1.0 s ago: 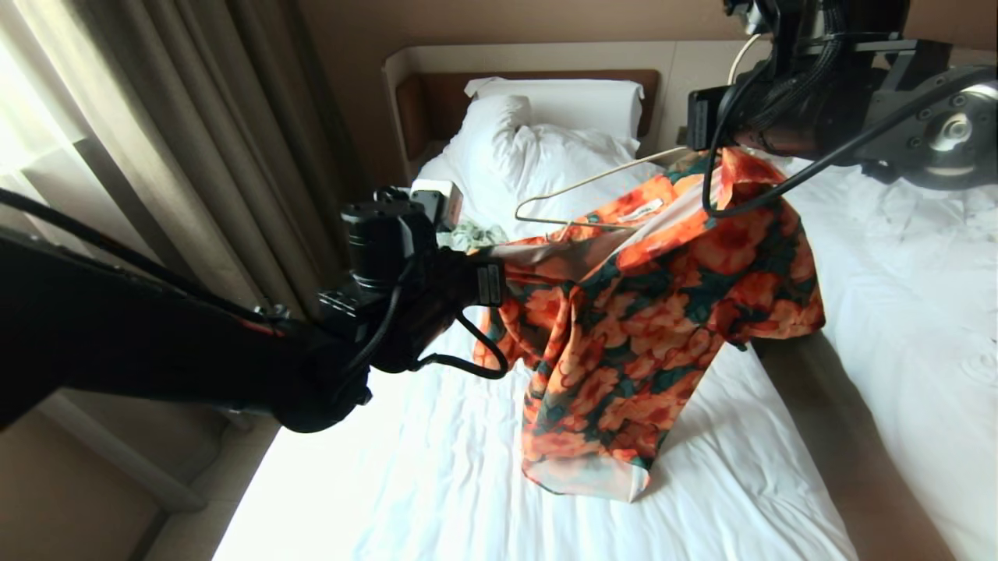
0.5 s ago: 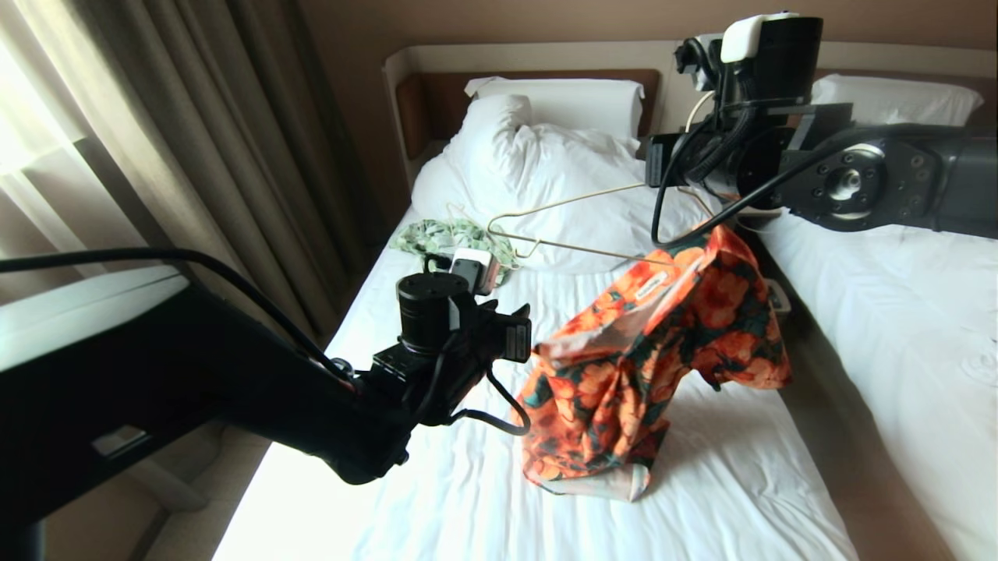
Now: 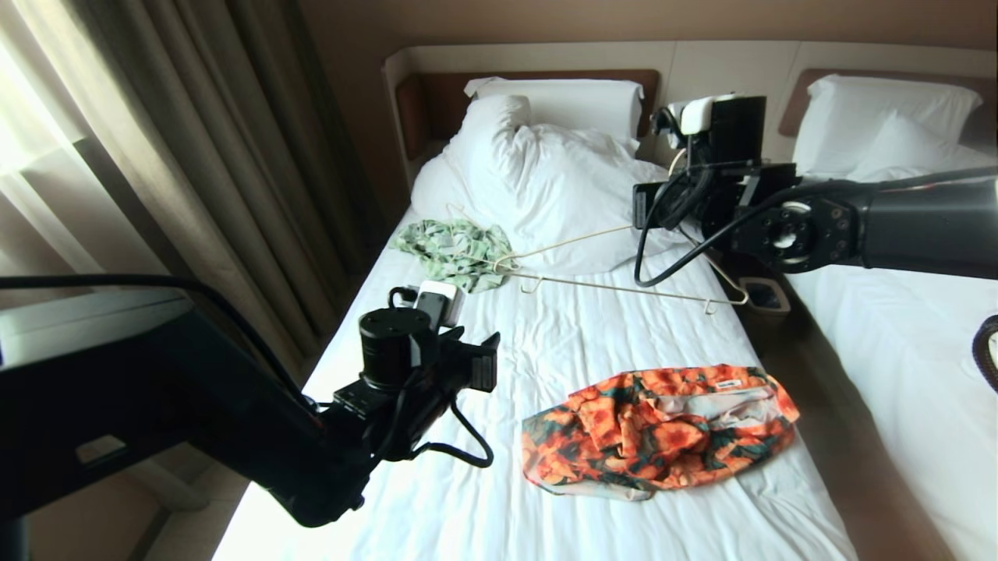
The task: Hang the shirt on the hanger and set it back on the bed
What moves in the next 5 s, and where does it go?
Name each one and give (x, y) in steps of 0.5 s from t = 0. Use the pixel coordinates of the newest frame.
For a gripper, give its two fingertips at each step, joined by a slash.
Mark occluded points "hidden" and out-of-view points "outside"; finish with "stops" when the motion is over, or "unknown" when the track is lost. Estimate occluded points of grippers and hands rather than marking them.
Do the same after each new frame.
cream wire hanger: (635, 254) (669, 347) (691, 413) (679, 432) (660, 441) stops
robot's left gripper: (462, 329)/(494, 336) (390, 341)/(391, 341) (288, 323)/(290, 323) (186, 286)/(187, 285) (104, 283)/(106, 283) (29, 300)/(31, 299) outside (32, 519)/(34, 519) outside outside outside
robot's right gripper: (647, 191)/(651, 191) (654, 283)/(658, 282) (677, 357)/(680, 356) (669, 354)/(696, 346) (696, 382)/(728, 373) (771, 356)/(773, 356) (965, 353)/(967, 353) outside outside outside outside

